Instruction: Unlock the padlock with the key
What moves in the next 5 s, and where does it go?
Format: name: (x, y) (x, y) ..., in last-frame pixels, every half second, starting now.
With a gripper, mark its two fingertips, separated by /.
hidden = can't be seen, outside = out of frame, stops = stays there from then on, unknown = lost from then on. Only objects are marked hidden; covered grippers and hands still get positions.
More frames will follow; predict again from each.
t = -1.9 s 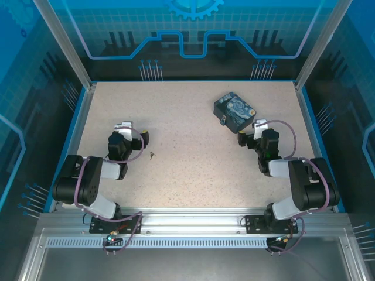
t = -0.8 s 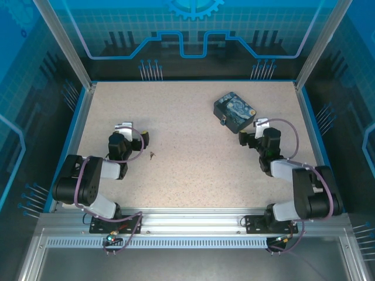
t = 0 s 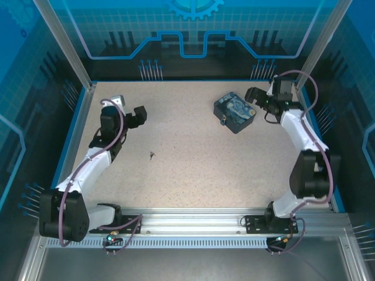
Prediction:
Starry Night tin box: (235, 112) (235, 112) (231, 116) (214, 130) (203, 138) (198, 141) (197, 140) (197, 139) stops
small padlock: (223, 122) (223, 122) (219, 125) (202, 140) (193, 150) (190, 155) (190, 155) hidden hidden hidden (197, 153)
robot's left gripper: (121, 113)/(141, 109) (152, 131)/(171, 128) (166, 138)/(185, 136) (165, 143)/(183, 141) (159, 148)/(178, 145) (160, 130)/(179, 125) (171, 123)/(189, 118) (176, 135)/(194, 131) (178, 144)/(194, 137) (178, 147)/(193, 139) (155, 135)/(173, 127)
robot's right gripper: (249, 95)/(267, 103) (239, 85)/(254, 93) (223, 90)/(236, 98) (195, 114)/(209, 119) (193, 109)/(210, 111) (198, 160)/(216, 160) (185, 168)/(203, 168) (190, 157)/(207, 159) (196, 150)/(213, 154) (198, 149)/(215, 151) (211, 150)/(230, 152)

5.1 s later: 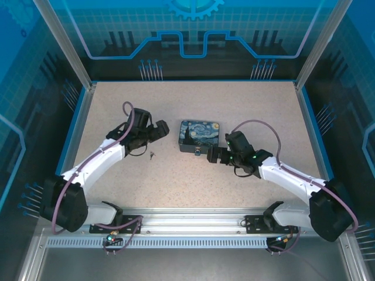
small keys on a ring: (152, 155) (152, 155) (152, 155) (152, 155) (152, 155) (152, 155) (152, 155) (152, 156) (152, 156) hidden (176, 152)
robot's left gripper: (147, 138)/(164, 129) (140, 153)/(159, 146) (141, 155)/(159, 148) (142, 152)/(159, 149) (144, 155)/(155, 155) (143, 157)/(153, 157) (144, 159)/(153, 159) (147, 158)/(153, 158) (152, 157)/(152, 157) (159, 151)/(159, 151) (175, 153)/(175, 153)
robot's right gripper: (211, 154)/(230, 156) (200, 154)/(217, 158) (196, 146)/(213, 151) (195, 155)/(211, 158) (199, 158)/(215, 160) (200, 159)/(217, 161) (201, 158)/(218, 161) (202, 159)/(219, 162) (202, 158)/(219, 161) (202, 159)/(218, 162) (195, 159)/(209, 159)

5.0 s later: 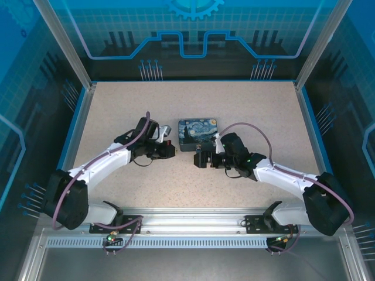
small keys on a ring: (176, 152) (187, 152) (198, 148) (201, 146) (203, 146) (204, 147) (204, 147) (204, 147) (204, 147) (206, 145) (211, 142)
robot's left gripper: (175, 154)/(175, 153) (185, 152)/(185, 152) (196, 149)/(196, 149) (199, 147)/(199, 147) (201, 148)/(201, 148) (202, 148)/(202, 148) (203, 148)/(203, 149) (203, 149)/(203, 149) (202, 149)/(203, 149) (199, 145)/(205, 146) (191, 141)/(198, 137)
robot's right gripper: (195, 159)/(209, 159) (204, 145)/(213, 144) (201, 146)/(205, 145) (203, 148)/(206, 147) (208, 145)/(210, 144) (208, 146)/(210, 145) (205, 148)/(207, 146) (205, 146)/(205, 146) (205, 146)/(205, 146) (208, 144)/(208, 144) (215, 144)/(215, 144)

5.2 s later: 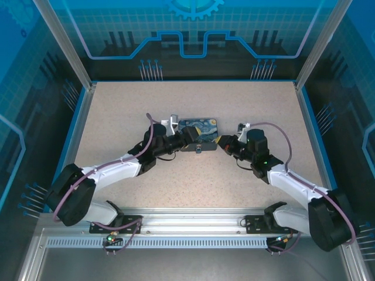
robot's left gripper: (194, 137)/(200, 132) (206, 141)/(210, 135) (212, 138)/(214, 133) (212, 135)/(213, 134) (213, 134)/(213, 134) (214, 136)/(214, 136) (214, 138)/(214, 138) (218, 134)/(218, 134) (217, 133)/(217, 133) (217, 136)/(217, 136) (218, 137)/(218, 137)
robot's right gripper: (217, 139)/(217, 139) (218, 135)/(218, 135) (216, 135)/(216, 135) (216, 135)/(216, 135) (225, 130)/(229, 136) (224, 134)/(228, 136) (220, 133)/(223, 134) (217, 133)/(219, 134) (217, 134)/(219, 134) (219, 135)/(220, 136) (219, 137)/(220, 137)

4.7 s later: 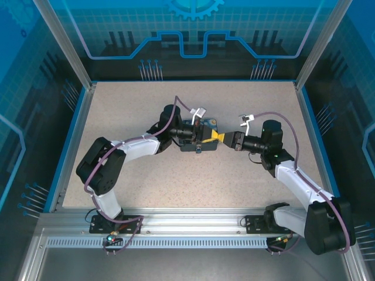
small keys on a ring: (220, 138) (220, 139) (220, 139) (220, 139) (220, 140) (221, 140) (219, 142) (218, 139) (217, 132) (213, 123) (207, 120)
robot's left gripper: (217, 136)/(217, 136) (218, 137)/(218, 137) (218, 137)/(218, 137) (218, 138)/(219, 137) (211, 135)/(214, 132) (200, 137)/(204, 134) (202, 139)/(207, 136) (186, 135)/(198, 133) (159, 129)/(177, 127) (162, 142)/(178, 140) (178, 156)/(194, 156)
robot's right gripper: (219, 136)/(220, 137) (220, 137)/(220, 137) (220, 138)/(220, 138) (221, 139)/(221, 139) (222, 138)/(222, 138) (223, 139)/(223, 139) (221, 141)/(221, 141) (220, 137)/(220, 137) (219, 130)/(219, 130) (216, 124)/(216, 124) (209, 114)/(209, 114)

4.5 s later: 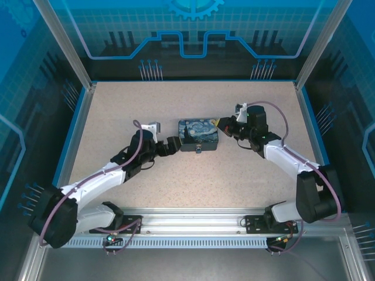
Starry Night tin box: (198, 135) (198, 135) (198, 135) (199, 133) (201, 131) (202, 129) stops
small padlock: (199, 150) (199, 150) (199, 150) (199, 149) hidden (204, 143) (204, 144) (204, 144) (204, 142) hidden hidden
small keys on a ring: (213, 123) (207, 120) (201, 116) (198, 119) (197, 122) stops
robot's left gripper: (162, 142)/(179, 140) (178, 156)/(194, 157) (188, 155)/(205, 160) (188, 150)/(206, 156) (197, 147)/(214, 153) (202, 145)/(218, 149) (202, 144)/(217, 146) (205, 144)/(218, 144) (205, 143)/(215, 142) (204, 142)/(211, 141) (204, 142)/(210, 141)
robot's right gripper: (216, 123)/(216, 123) (209, 114)/(209, 114) (202, 115)/(202, 115) (200, 118)/(200, 118) (199, 120)/(199, 120) stops

